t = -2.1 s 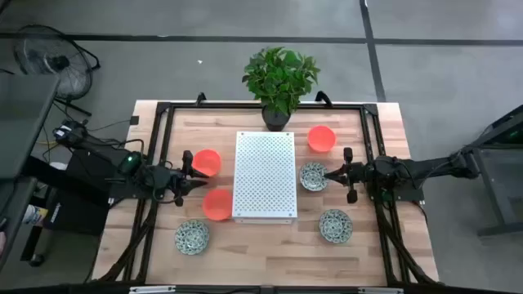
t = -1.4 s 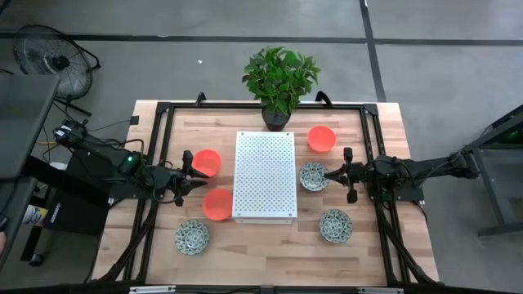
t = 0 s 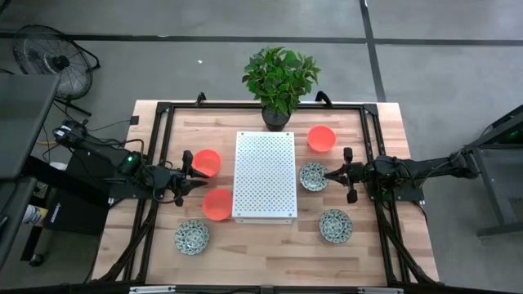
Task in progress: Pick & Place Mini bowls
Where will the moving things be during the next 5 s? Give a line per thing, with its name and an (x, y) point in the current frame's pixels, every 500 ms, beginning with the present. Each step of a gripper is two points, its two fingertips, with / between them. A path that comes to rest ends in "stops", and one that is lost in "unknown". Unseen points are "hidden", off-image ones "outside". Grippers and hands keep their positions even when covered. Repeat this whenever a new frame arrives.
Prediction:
robot's left gripper: (209, 178)/(208, 182) (209, 179)/(208, 184) (197, 170)/(197, 176) (187, 157)/(187, 163) (187, 157)/(188, 163) (191, 161)/(191, 166) (191, 157)/(191, 162) (191, 160)/(191, 166) stops
robot's right gripper: (324, 176)/(324, 176) (324, 173)/(324, 173) (325, 171)/(325, 171) (326, 163)/(326, 163) (331, 145)/(331, 145) (330, 154)/(331, 148) (329, 143)/(330, 132) (327, 154)/(327, 144) (325, 154)/(324, 144) stops

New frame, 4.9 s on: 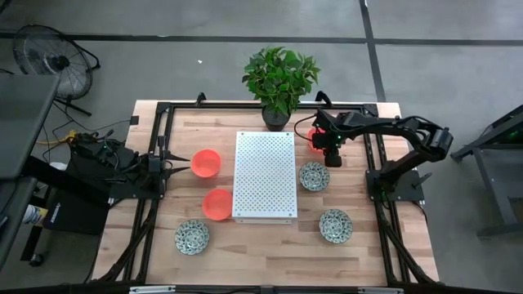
orange plastic bowl: (321, 140) (322, 139) (326, 134) (316, 135) (280, 156) (270, 152) (263, 149) stops
robot's right gripper: (322, 154)/(322, 149) (323, 152)/(322, 149) (325, 148)/(325, 148) (315, 146)/(315, 146) (288, 174)/(288, 174) (278, 166)/(278, 166) (274, 161)/(274, 161) (273, 158)/(273, 158) (273, 158)/(273, 157) (276, 158)/(273, 152) (299, 159)/(298, 150)

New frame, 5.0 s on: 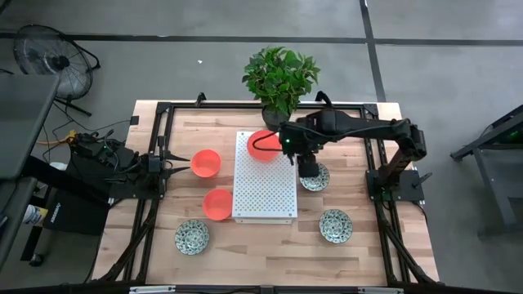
robot's right gripper: (299, 159)/(298, 150) (316, 166)/(319, 159) (324, 166)/(330, 161) (327, 181)/(328, 174) (316, 190)/(315, 182) (316, 196)/(315, 188) (316, 195)/(315, 188) (315, 193)/(315, 190) (315, 190)/(315, 189) (320, 184)/(320, 183) (323, 183)/(323, 182)

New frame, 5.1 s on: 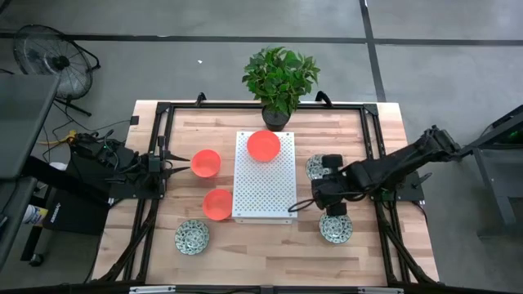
patterned ceramic bowl: (322, 170) (305, 174) (279, 183) (265, 188) stops
robot's right gripper: (323, 184)/(323, 184) (311, 190)/(311, 190) (287, 200)/(287, 200) (277, 200)/(277, 200) (274, 203)/(274, 203) (275, 203)/(273, 200) (277, 202)/(273, 195) (297, 201)/(295, 191) (327, 203)/(328, 194) (341, 213)/(345, 206) (342, 220)/(348, 215)

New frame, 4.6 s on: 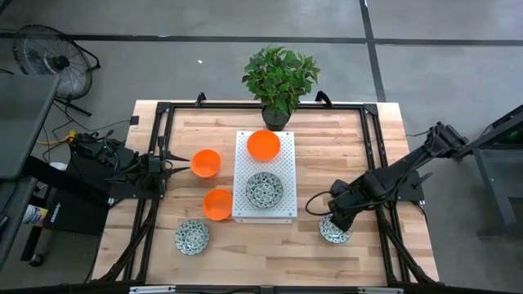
patterned ceramic bowl: (336, 226) (336, 226) (336, 226) (336, 226) (335, 226) (335, 232) (335, 237) (335, 234) (329, 223) (302, 193) (286, 181)
robot's right gripper: (343, 214)/(347, 207) (344, 219)/(350, 215) (344, 222)/(350, 218) (345, 225)/(352, 222) (345, 229)/(350, 226) (347, 228)/(348, 228) (346, 227)/(346, 227) (344, 227)/(344, 227) (336, 211)/(336, 211) (313, 175)/(313, 175) (291, 177)/(291, 177)

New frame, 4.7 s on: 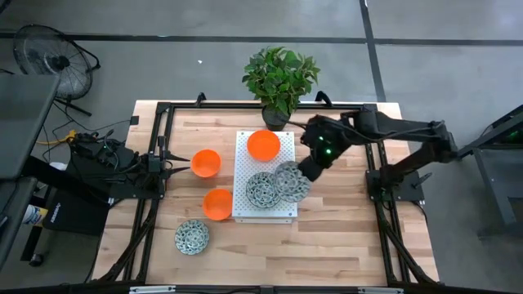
patterned ceramic bowl: (291, 181) (283, 181) (275, 181) (266, 181) (266, 185) stops
robot's right gripper: (303, 174)/(303, 174) (286, 178)/(286, 178) (280, 175)/(280, 175) (279, 178)/(279, 178) (279, 182)/(279, 182) (276, 181)/(276, 181) (275, 181)/(277, 180) (276, 178)/(277, 177) (282, 166)/(282, 166) (287, 177)/(287, 177) (281, 189)/(281, 189)

